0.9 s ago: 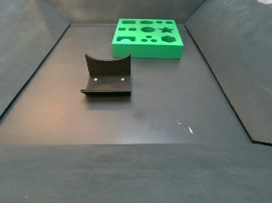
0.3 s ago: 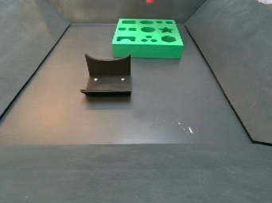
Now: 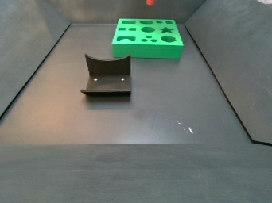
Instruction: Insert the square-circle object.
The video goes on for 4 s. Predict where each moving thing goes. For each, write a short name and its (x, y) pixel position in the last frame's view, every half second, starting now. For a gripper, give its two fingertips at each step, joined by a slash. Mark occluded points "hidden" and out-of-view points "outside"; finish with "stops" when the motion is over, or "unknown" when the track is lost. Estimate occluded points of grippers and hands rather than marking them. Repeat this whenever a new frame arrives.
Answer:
red square-circle peg: (151, 1) (160, 3) (170, 4) (169, 5) (169, 5) (168, 6) (166, 8) (164, 13) (161, 17)
robot gripper: outside outside outside outside (167, 2)/(167, 0) (166, 4)/(166, 3) (165, 9)/(164, 7) (162, 13)/(162, 11) (160, 17)/(159, 15)

